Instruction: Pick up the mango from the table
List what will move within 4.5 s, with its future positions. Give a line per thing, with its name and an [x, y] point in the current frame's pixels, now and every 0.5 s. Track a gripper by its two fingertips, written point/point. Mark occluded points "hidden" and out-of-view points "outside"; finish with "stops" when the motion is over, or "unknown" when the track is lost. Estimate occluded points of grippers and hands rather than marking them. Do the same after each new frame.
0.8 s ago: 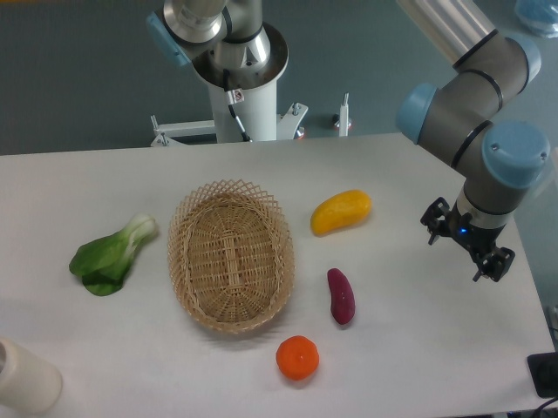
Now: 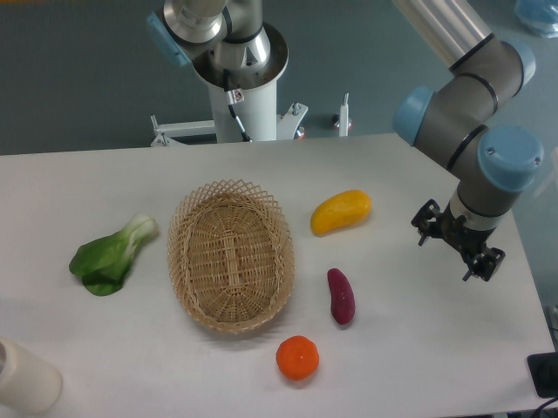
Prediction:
yellow mango: [341, 212] [341, 212] [341, 212] [341, 212] [341, 212] [341, 212] [341, 212] [347, 212] [366, 216] [386, 220]
gripper: [462, 277]/[421, 245] [437, 263]/[399, 231] [396, 234]/[365, 201] [355, 224]/[329, 189] [339, 224]/[315, 188] [341, 226]/[317, 192] [341, 229]/[317, 197] [338, 223]/[328, 210] [356, 228]/[347, 217] [389, 235]/[377, 224]

